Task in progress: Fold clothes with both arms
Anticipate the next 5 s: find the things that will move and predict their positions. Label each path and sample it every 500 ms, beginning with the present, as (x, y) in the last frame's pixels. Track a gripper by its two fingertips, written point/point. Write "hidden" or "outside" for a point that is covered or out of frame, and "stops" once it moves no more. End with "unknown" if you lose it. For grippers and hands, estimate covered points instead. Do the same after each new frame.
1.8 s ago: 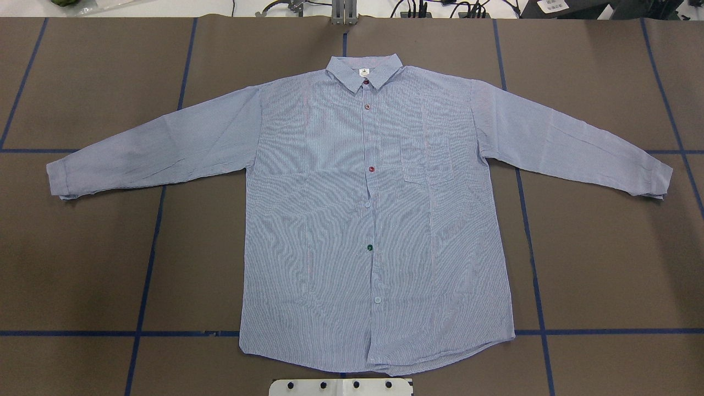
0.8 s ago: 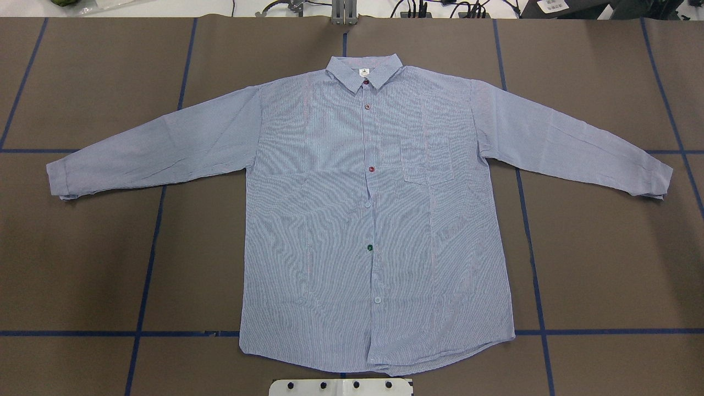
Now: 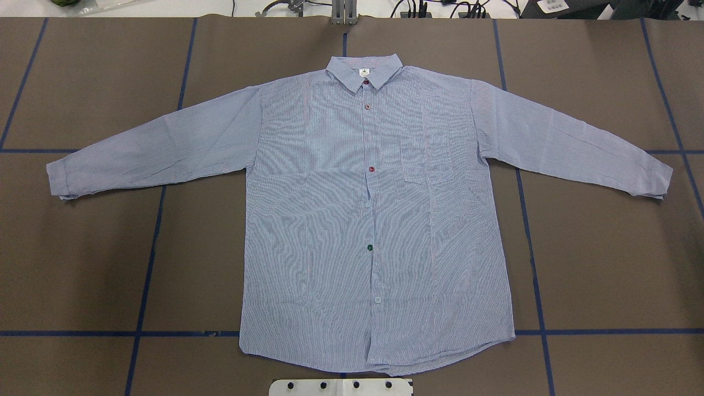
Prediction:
robot's right gripper: outside (683, 176)/outside (664, 185)/(699, 185) (655, 186)/(685, 186) (650, 190)/(673, 190) (651, 193)/(672, 192) (656, 196)/(676, 196) (657, 196)/(675, 197) (655, 196)/(673, 196) (664, 196)/(665, 196) (672, 170)/(673, 170)

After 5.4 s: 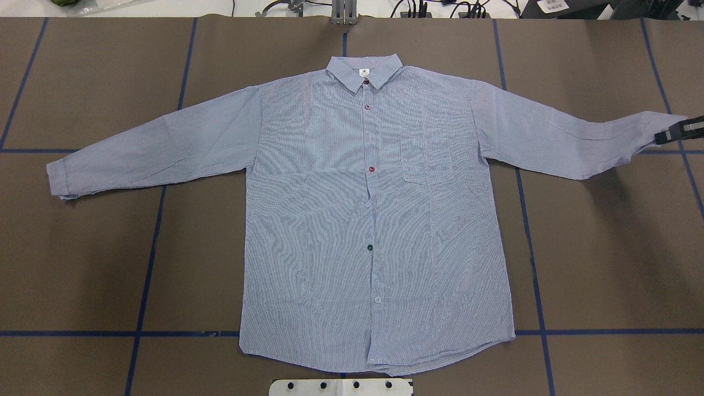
blue striped shirt: (370, 201) (359, 203) (350, 205) stops
robot's left gripper: outside outside outside outside outside outside outside outside outside outside outside/(4, 126)
robot's right gripper: (656, 139)/(656, 139) (542, 105)/(542, 105) (421, 77)/(422, 77) (361, 79)/(361, 79) (339, 103)/(339, 103) (323, 124)/(323, 124) (317, 131)/(317, 131) (298, 134)/(302, 133) (271, 140)/(302, 131) (289, 127)/(331, 119) (370, 120)/(414, 115)

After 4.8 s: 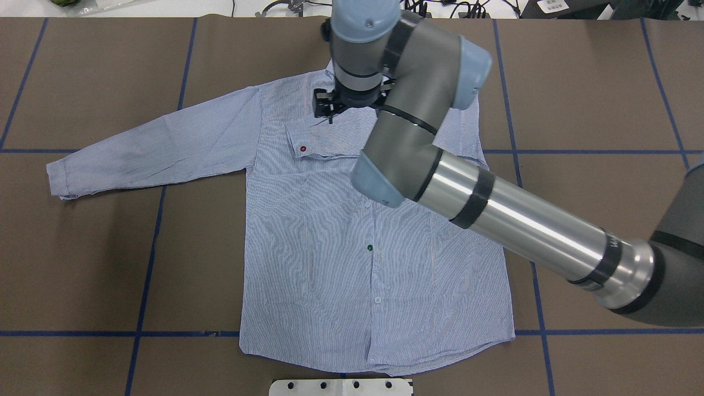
blue striped shirt: (347, 206) (347, 206) (347, 206) (347, 206) (347, 206) (347, 206) (347, 206) (347, 206) (348, 206) (355, 208) (361, 209)
robot's left gripper: outside (8, 162)/(43, 148) (35, 179)/(65, 166) (38, 179)/(59, 171) (40, 179)/(57, 171) (43, 181)/(59, 175) (48, 180)/(56, 177) (55, 178)/(55, 178) (72, 161)/(72, 161) (135, 105)/(136, 105) (211, 60)/(211, 60)
robot's right gripper: (331, 120)/(375, 114) (421, 120)/(464, 115) (461, 121)/(506, 115) (465, 123)/(510, 116) (465, 125)/(510, 118) (466, 125)/(511, 118) (466, 125)/(511, 118) (468, 124)/(513, 117) (482, 128)/(527, 122) (535, 141)/(580, 132) (594, 150)/(639, 139)

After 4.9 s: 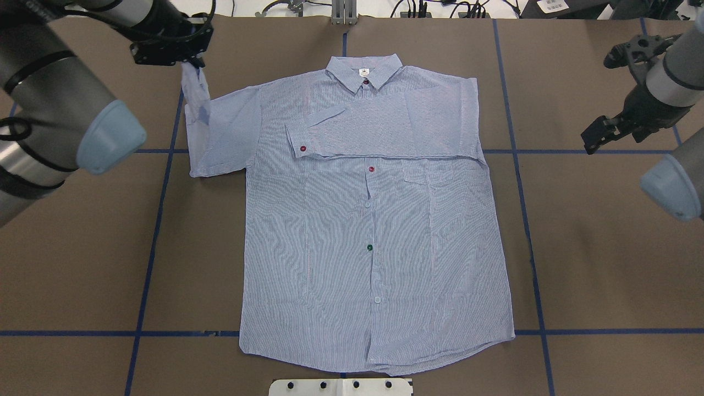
robot's left gripper: (200, 65)/(201, 65) (294, 37)/(295, 37) (338, 37)/(338, 37) (361, 46)/(361, 46) (372, 63)/(372, 63) (394, 106)/(394, 106) (407, 131)/(407, 131) (422, 153)/(440, 147) (418, 157)/(457, 143) (387, 154)/(427, 141) (326, 154)/(366, 144)
robot's right gripper: (587, 150)/(632, 139) (613, 151)/(658, 140) (615, 151)/(660, 140) (615, 152)/(660, 141) (615, 152)/(661, 141) (615, 152)/(661, 141) (615, 151)/(660, 140) (614, 147)/(660, 136) (613, 146)/(658, 136) (599, 144)/(644, 139) (577, 186)/(619, 186)

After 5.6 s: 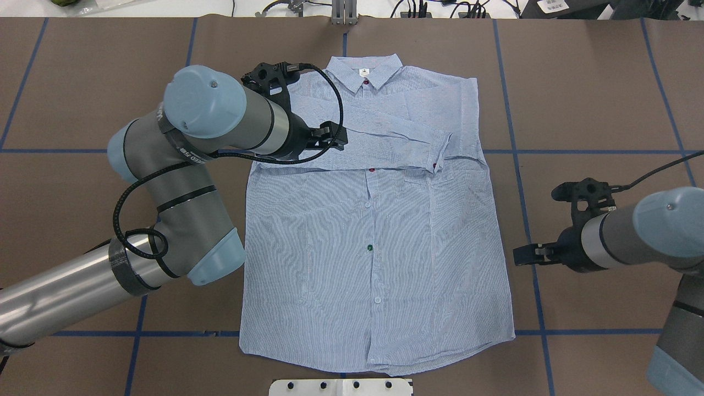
robot's left gripper: (299, 154)/(340, 146) (296, 154)/(337, 146) (295, 155)/(336, 147) (295, 156)/(336, 148) (295, 156)/(335, 147) (294, 156)/(335, 147) (293, 157)/(333, 149) (289, 159)/(329, 151) (261, 175)/(302, 167) (234, 232)/(276, 225) (225, 295)/(268, 286)
robot's right gripper: (519, 258)/(562, 257) (502, 294)/(544, 291) (497, 311)/(536, 308) (498, 321)/(531, 320) (498, 328)/(518, 328) (502, 330)/(511, 329) (504, 332)/(513, 331) (508, 331)/(509, 331) (504, 326)/(506, 326) (502, 319)/(503, 319) (500, 315)/(502, 315)

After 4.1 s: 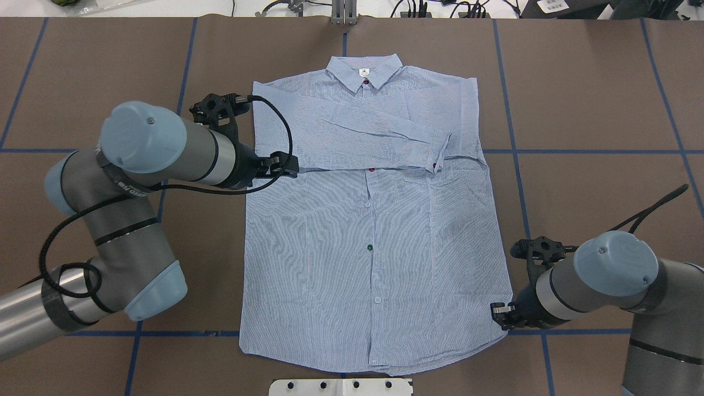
robot's left gripper: (254, 181)/(295, 174) (230, 245)/(273, 238) (226, 305)/(269, 294) (237, 335)/(273, 324) (232, 333)/(263, 326) (223, 335)/(253, 328) (231, 336)/(259, 330) (239, 335)/(265, 329) (238, 335)/(262, 330) (241, 335)/(259, 330) (247, 334)/(259, 331)
robot's right gripper: (504, 325)/(505, 325) (501, 318)/(503, 318) (500, 314)/(502, 314) (501, 313)/(502, 313) (501, 310)/(502, 310) (502, 309)/(503, 309) stops

